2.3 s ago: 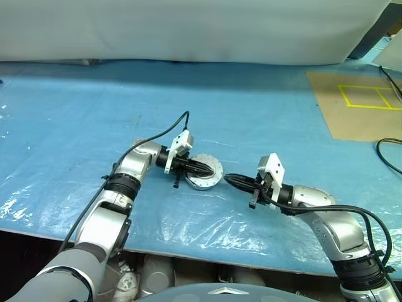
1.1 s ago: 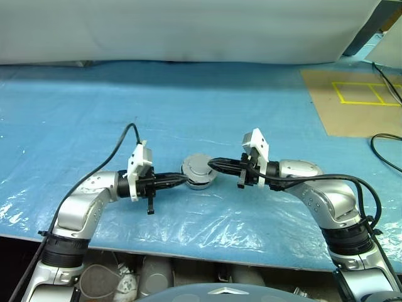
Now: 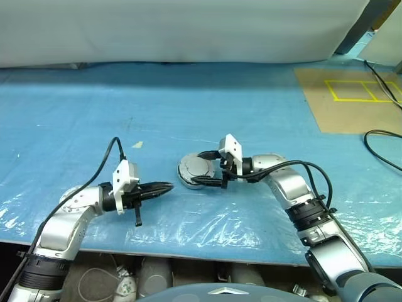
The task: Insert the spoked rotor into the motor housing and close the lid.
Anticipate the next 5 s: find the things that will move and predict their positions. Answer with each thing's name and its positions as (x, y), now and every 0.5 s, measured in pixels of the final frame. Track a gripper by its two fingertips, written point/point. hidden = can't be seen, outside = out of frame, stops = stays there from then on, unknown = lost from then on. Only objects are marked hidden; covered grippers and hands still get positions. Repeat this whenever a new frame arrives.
left gripper: (173, 187)/(172, 184) (174, 190)/(173, 188) (174, 188)/(173, 186) (174, 187)/(173, 185) (174, 186)/(173, 185) (175, 187)/(174, 185) (175, 189)/(174, 187) (175, 190)/(174, 188) (177, 190)/(175, 188) (179, 191)/(177, 189) (183, 190)/(182, 188)
right gripper: (191, 179)/(197, 155) (186, 176)/(192, 154) (182, 174)/(187, 153) (181, 173)/(186, 153) (183, 175)/(187, 155) (184, 176)/(189, 156) (185, 179)/(189, 159) (185, 183)/(188, 161) (186, 183)/(189, 162) (188, 183)/(191, 162) (189, 180)/(193, 160)

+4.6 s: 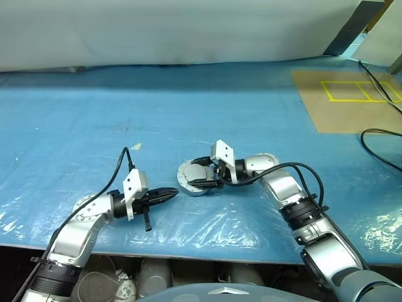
left gripper: (179, 191)/(178, 189) (184, 190)/(182, 188) (185, 189)/(184, 187) (185, 188)/(184, 186) (186, 187)/(185, 185) (188, 185)/(186, 183) (187, 184)/(186, 182) (189, 182)/(187, 180) (190, 180)/(188, 178) (192, 173)/(190, 171) (194, 181)/(192, 179)

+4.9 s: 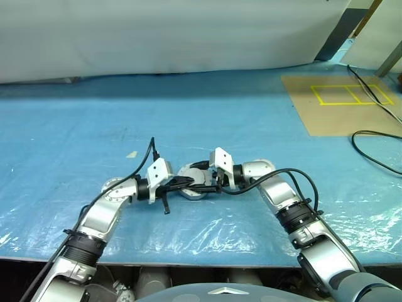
left gripper: (194, 181)/(192, 179) (193, 181)/(192, 179) (186, 179)/(184, 178) (183, 177)/(181, 175) (188, 173)/(186, 171) (187, 175)/(184, 173) (184, 172)/(182, 170) (178, 167)/(176, 166) (179, 167)/(177, 165) (180, 170)/(178, 168) (183, 172)/(181, 170)

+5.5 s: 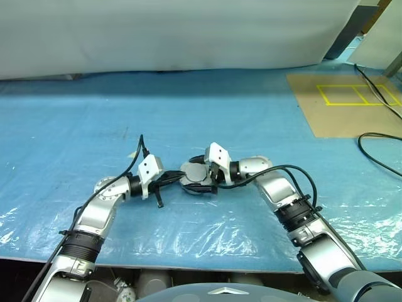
round silver lid: (197, 174) (199, 174) (200, 174) (200, 174) (198, 173) (193, 171) (187, 168) (189, 166) stops
round silver motor housing: (197, 179) (199, 179) (200, 179) (200, 178) (198, 177) (194, 175) (189, 172) stops
left gripper: (186, 174)/(183, 172) (188, 174)/(186, 172) (189, 174)/(187, 172) (189, 174)/(187, 172) (188, 175)/(186, 174) (187, 165)/(185, 163) (169, 151)/(167, 150) (155, 150)/(153, 150) (175, 158)/(163, 149) (169, 159)/(154, 147) (169, 161)/(154, 148)
right gripper: (183, 186)/(188, 160) (197, 181)/(205, 159) (204, 178)/(209, 171) (205, 175)/(209, 178) (205, 172)/(209, 177) (202, 168)/(206, 174) (198, 161)/(202, 168) (194, 148)/(197, 154) (200, 155)/(203, 160) (191, 159)/(193, 157) (183, 170)/(189, 152)

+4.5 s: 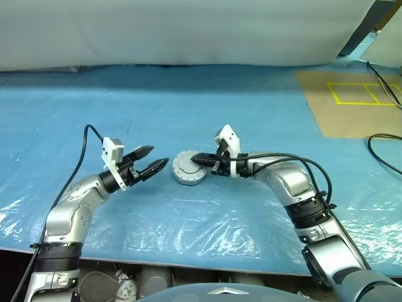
left gripper: (169, 159)/(154, 147) (169, 161)/(154, 148) (169, 162)/(154, 149) (170, 162)/(155, 148) (174, 163)/(159, 150) (178, 163)/(162, 150) (178, 166)/(165, 155) (175, 169)/(169, 164) (174, 167)/(173, 165) (177, 164)/(175, 162) (179, 162)/(177, 161)
right gripper: (191, 159)/(193, 157) (183, 170)/(189, 152) (181, 173)/(188, 152) (181, 172)/(187, 152) (180, 172)/(186, 153) (177, 172)/(184, 154) (177, 173)/(184, 155) (178, 174)/(184, 155) (179, 174)/(186, 156) (180, 174)/(188, 154) (187, 167)/(197, 148)

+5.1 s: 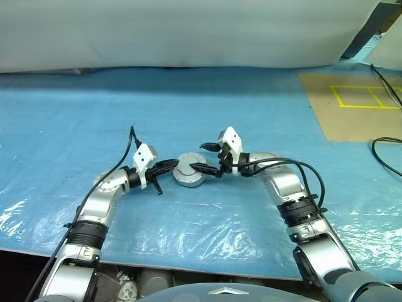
round silver lid: (190, 167) (190, 167) (189, 168) (188, 168) (185, 168) (182, 167) (180, 165) (179, 160) (177, 150) (174, 139) (173, 138)
round silver motor housing: (190, 172) (190, 172) (189, 172) (189, 172) (186, 171) (182, 170) (180, 169) (180, 163) (177, 153) (175, 143) (174, 142)
left gripper: (179, 162)/(177, 160) (178, 162)/(177, 160) (178, 162)/(176, 160) (178, 162)/(176, 160) (166, 148)/(164, 147) (153, 135)/(152, 136) (150, 134)/(149, 136) (146, 127)/(146, 130) (147, 131)/(150, 138) (148, 135)/(155, 145) (165, 132)/(168, 149)
right gripper: (190, 165)/(199, 147) (192, 169)/(197, 167) (195, 165)/(199, 169) (195, 164)/(200, 170) (192, 162)/(197, 169) (189, 159)/(194, 168) (190, 157)/(194, 165) (190, 152)/(194, 160) (189, 142)/(192, 151) (187, 132)/(191, 142) (186, 130)/(190, 141)

